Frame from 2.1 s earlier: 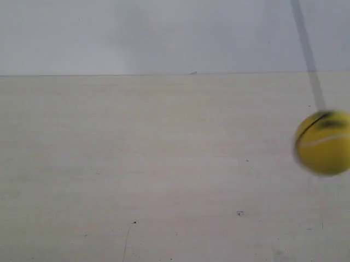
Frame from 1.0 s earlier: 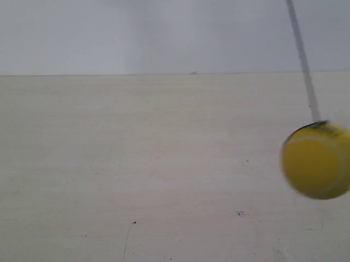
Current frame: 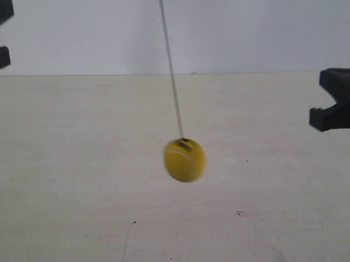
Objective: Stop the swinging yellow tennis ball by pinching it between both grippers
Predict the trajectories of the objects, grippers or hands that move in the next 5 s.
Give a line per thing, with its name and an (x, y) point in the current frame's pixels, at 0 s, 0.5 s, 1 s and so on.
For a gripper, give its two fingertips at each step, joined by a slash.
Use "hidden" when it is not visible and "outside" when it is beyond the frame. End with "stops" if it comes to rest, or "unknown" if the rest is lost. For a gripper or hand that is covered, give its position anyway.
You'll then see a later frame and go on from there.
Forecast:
yellow tennis ball: (185, 160) (193, 158) (200, 156) (198, 148) (153, 112) (140, 89) (173, 83) (206, 78) (193, 93) (178, 103) (171, 100)
robot's left gripper: (6, 3)/(8, 5) (88, 90)/(89, 92) (94, 101)/(95, 104) (102, 105)/(102, 108) (107, 108)/(107, 110) (108, 106)/(109, 109) (117, 100)/(118, 102) (125, 105)/(125, 107) (126, 104)/(126, 106) (127, 101)/(127, 104) (127, 98)/(127, 100)
robot's right gripper: (326, 76)/(326, 76) (249, 122)/(249, 122) (237, 128)/(237, 128) (231, 133)/(231, 133) (229, 133)/(229, 133) (229, 124)/(229, 124) (220, 124)/(220, 124) (221, 107)/(221, 107) (219, 103)/(219, 103) (216, 100)/(216, 100) (215, 95)/(215, 95)

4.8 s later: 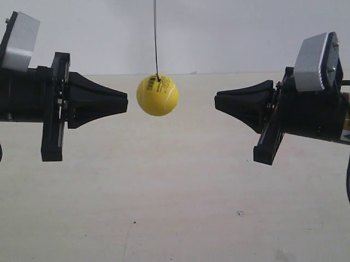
yellow tennis ball: (157, 95) (182, 105) (170, 111) (163, 114) (154, 124) (164, 125) (166, 120) (167, 118) (172, 119) (175, 120) (175, 120)
robot's left gripper: (127, 101)/(127, 103) (130, 97)/(131, 100) (140, 104)/(140, 107) (140, 102)/(140, 105) (141, 102)/(141, 104) (141, 103)/(141, 106) (143, 111)/(143, 114) (144, 113)/(143, 115) (155, 119)/(155, 122) stops
robot's right gripper: (216, 100)/(216, 100) (213, 98)/(213, 98) (205, 112)/(205, 112) (204, 107)/(204, 107) (177, 112)/(177, 112) (178, 114)/(178, 114) (182, 114)/(182, 114) (195, 106)/(195, 106) stops

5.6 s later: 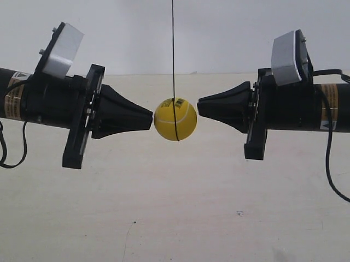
yellow tennis ball: (176, 120) (177, 114) (178, 120) (174, 119) (181, 121) (184, 121) (187, 121) (190, 123) (193, 130) (195, 136) (202, 117)
robot's left gripper: (152, 119)/(152, 121) (145, 114)/(145, 117) (124, 64)/(125, 66) outside outside outside outside stops
robot's right gripper: (198, 107)/(198, 107) (199, 106)/(199, 106) (227, 52)/(227, 52) outside outside outside outside outside outside outside outside

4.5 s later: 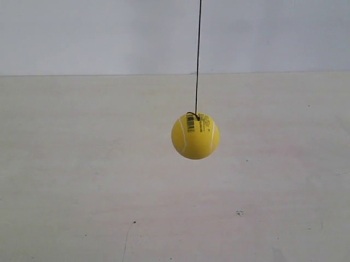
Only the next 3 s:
yellow tennis ball: (195, 136) (202, 117) (190, 123) (199, 132) (200, 131) stops

